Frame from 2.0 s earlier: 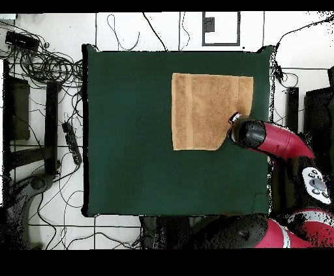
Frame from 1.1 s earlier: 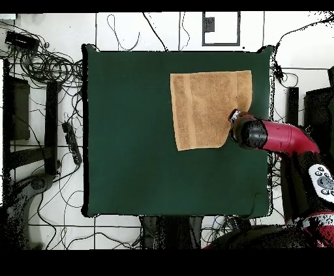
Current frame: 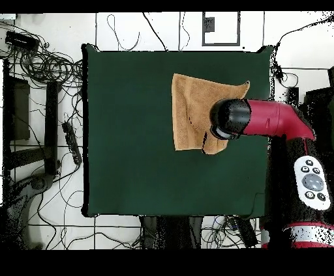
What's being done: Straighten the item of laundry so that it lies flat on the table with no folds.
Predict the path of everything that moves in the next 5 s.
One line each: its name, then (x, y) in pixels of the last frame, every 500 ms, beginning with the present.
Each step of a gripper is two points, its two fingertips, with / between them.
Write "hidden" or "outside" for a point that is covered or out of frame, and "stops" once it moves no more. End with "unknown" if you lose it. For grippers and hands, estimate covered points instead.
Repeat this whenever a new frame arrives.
orange towel: (206, 114) (209, 115) (214, 115) (214, 115) (213, 115) (212, 115) (213, 115) stops
gripper: (230, 121)/(230, 121) (238, 121)/(238, 121) (247, 123)/(247, 123) (241, 122)/(241, 122) (232, 122)/(232, 122) (231, 120)/(231, 120) (231, 120)/(231, 120) (231, 120)/(231, 120) (232, 119)/(232, 119) (236, 119)/(236, 119) (244, 118)/(244, 118)

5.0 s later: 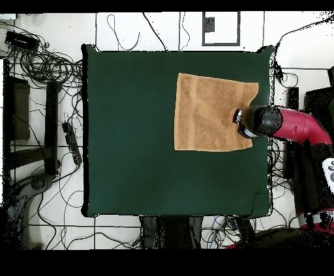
gripper: (243, 118)/(243, 118) (245, 118)/(245, 118) (239, 118)/(248, 121) (239, 118)/(248, 121) (245, 115)/(255, 118) (260, 109)/(271, 113) (259, 110)/(270, 114) (250, 114)/(261, 118) (247, 113)/(258, 116) (243, 110)/(253, 113) (235, 111)/(245, 114)

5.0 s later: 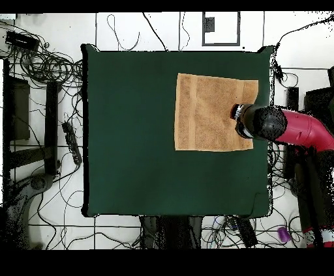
gripper: (238, 110)/(248, 113) (230, 113)/(240, 116) (232, 118)/(242, 121) (234, 120)/(244, 124) (237, 123)/(246, 127) (239, 124)/(248, 128) (236, 126)/(245, 130) (229, 128)/(237, 132) (230, 128)/(238, 132) (239, 129)/(248, 133) (252, 128)/(261, 132)

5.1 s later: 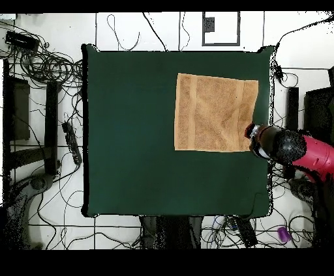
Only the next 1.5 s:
gripper: (250, 130)/(259, 134) (243, 135)/(252, 139) (240, 136)/(249, 141) (233, 138)/(241, 142)

